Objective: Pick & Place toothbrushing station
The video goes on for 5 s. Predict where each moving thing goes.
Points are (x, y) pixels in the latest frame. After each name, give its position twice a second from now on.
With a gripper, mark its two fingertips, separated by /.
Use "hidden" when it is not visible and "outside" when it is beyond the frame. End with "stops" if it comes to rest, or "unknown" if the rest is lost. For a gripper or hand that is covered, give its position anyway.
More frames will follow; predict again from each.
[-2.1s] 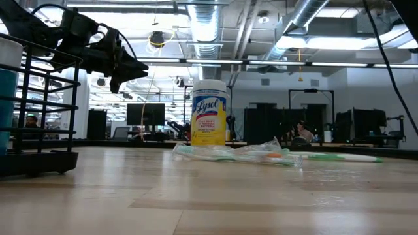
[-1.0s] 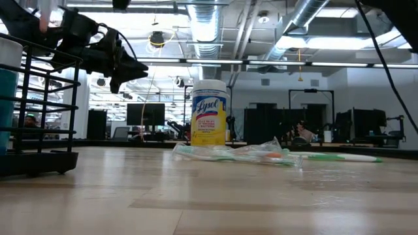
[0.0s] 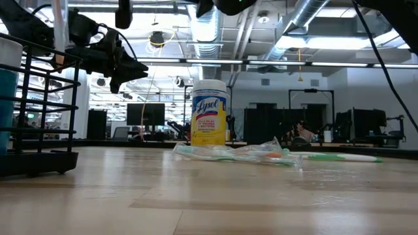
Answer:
wrapped orange toothbrush: (60, 33) (44, 35) (27, 38) (20, 41) (18, 39) (23, 43) (32, 57) (42, 57) (45, 50) (39, 49) (18, 46)
robot's left gripper: (147, 73)/(148, 69) (147, 73)/(148, 69) (147, 73)/(148, 69) (147, 73)/(148, 69) (147, 74)/(147, 69) (147, 74)/(147, 69) (147, 74)/(147, 70) (141, 89)/(141, 84) (144, 78)/(144, 74) stops
robot's right gripper: outside outside outside outside outside outside outside outside (65, 1)/(65, 1) outside outside

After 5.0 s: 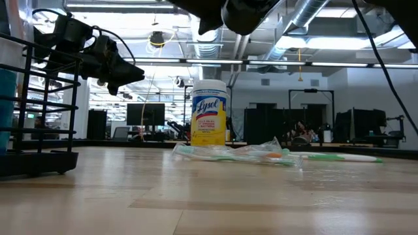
wrapped orange toothbrush: (18, 46) (25, 78) (24, 79) stops
wrapped orange toothbrush: (250, 151) (250, 151) (250, 151) (250, 151) (250, 151) (250, 151) (248, 151) (247, 150) (232, 143) (197, 125) (165, 31)
wrapped green toothbrush: (236, 157) (236, 157) (236, 157) (236, 157) (236, 157) (236, 157) (236, 157) (236, 157) (233, 157) (226, 157) (226, 157)
robot's left gripper: (144, 76)/(143, 72) (144, 78)/(143, 71) (143, 80)/(143, 72) (152, 52)/(149, 41) (154, 48)/(152, 37) (155, 55)/(154, 44) (157, 59)/(155, 49) (156, 64)/(155, 54) (156, 69)/(155, 59) (154, 74)/(153, 64) (155, 65)/(154, 55)
robot's right gripper: outside outside outside (180, 29)/(188, 39) (195, 104)/(208, 112) (210, 125)/(223, 130) (210, 141)/(224, 147) (211, 145)/(225, 151) (207, 163)/(216, 167) (177, 111)/(177, 111) outside

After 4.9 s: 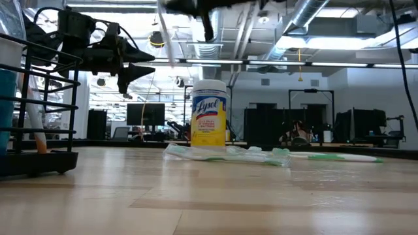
wrapped orange toothbrush: (165, 31) hidden (83, 12) (73, 19) (63, 27) (54, 34) (51, 40) (49, 49) (49, 59) (50, 57) (54, 47)
robot's left gripper: (155, 68)/(154, 58) (156, 39)/(154, 32) (156, 51)/(155, 46) (156, 52)/(155, 47) (156, 53)/(155, 48) (152, 63)/(151, 58) stops
robot's right gripper: (163, 10)/(163, 10) outside outside outside outside outside outside outside outside outside outside

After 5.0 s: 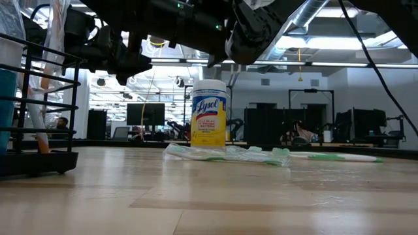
wrapped orange toothbrush: (54, 47) (38, 57) (20, 42) (15, 35) (29, 19) (51, 3) hidden hidden hidden (165, 27) (114, 30)

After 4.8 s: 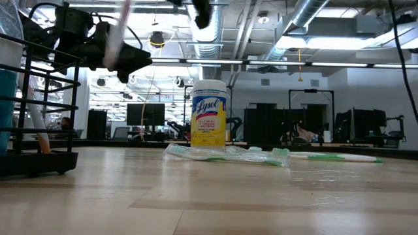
wrapped orange toothbrush: (118, 34) (109, 25) (57, 18) (45, 31) (33, 43) (26, 40) (34, 40) (36, 53) (35, 58) (32, 58) (31, 59)

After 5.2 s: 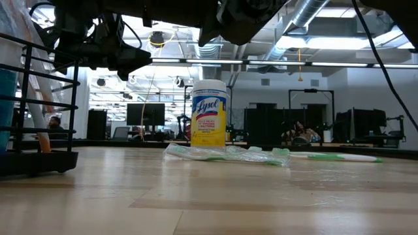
wrapped orange toothbrush: (31, 60) (38, 77) stops
robot's left gripper: (152, 59)/(150, 55) (152, 60)/(150, 55) (152, 60)/(150, 55) (153, 59)/(151, 52) (166, 47)/(164, 37) (173, 88)/(174, 79) (175, 111)/(178, 103) (178, 105)/(182, 99) stops
robot's right gripper: outside outside/(27, 18) outside outside (206, 49)/(214, 56) (220, 64)/(227, 71) (246, 87)/(251, 94) (253, 121)/(261, 127) (253, 123)/(262, 128) (259, 152)/(268, 156) (255, 153)/(262, 156)

